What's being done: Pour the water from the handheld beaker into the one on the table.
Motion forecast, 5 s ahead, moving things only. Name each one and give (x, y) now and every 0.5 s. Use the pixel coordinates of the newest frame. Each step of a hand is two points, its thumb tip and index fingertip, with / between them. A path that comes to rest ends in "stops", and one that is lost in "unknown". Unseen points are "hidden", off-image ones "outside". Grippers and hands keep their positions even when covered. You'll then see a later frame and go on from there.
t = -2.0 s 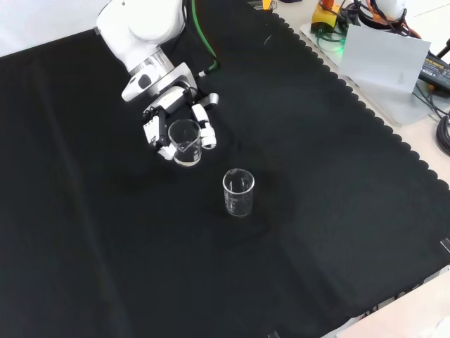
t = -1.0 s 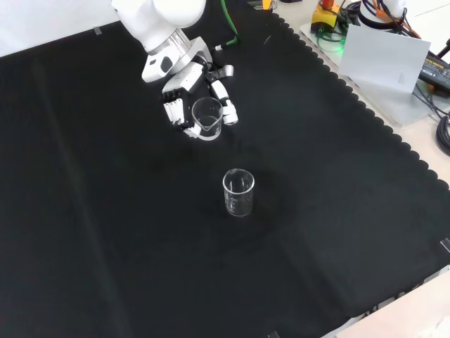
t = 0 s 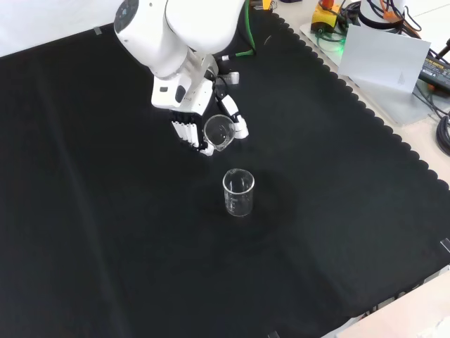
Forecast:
clear glass beaker: (219, 132) (224, 138) (230, 143) (236, 147) (239, 149) (242, 151) (243, 152) (244, 153) stops
white five-fingered robot hand: (239, 137)/(211, 153) (243, 141)/(215, 158) (249, 144)/(221, 162) (254, 147)/(227, 166) (257, 149)/(230, 167) (258, 150)/(232, 168) (259, 151)/(233, 169) stops

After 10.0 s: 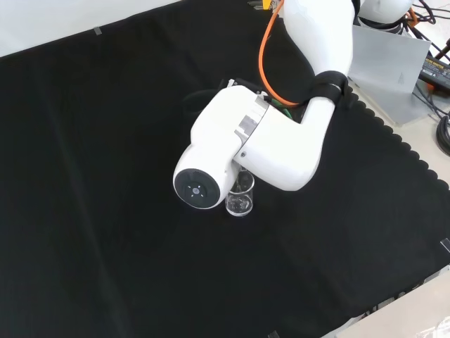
clear glass beaker: (246, 154) hidden hidden hidden hidden hidden hidden (242, 147) (235, 144) (227, 140) (221, 138)
white five-fingered robot hand: (262, 146)/(236, 164) (261, 146)/(236, 163) (261, 145)/(236, 162) (261, 145)/(236, 162) (262, 145)/(236, 162) (262, 145)/(237, 163) (261, 145)/(235, 163) (258, 144)/(231, 164) (252, 145)/(224, 162) (246, 145)/(217, 161) (241, 145)/(211, 160)

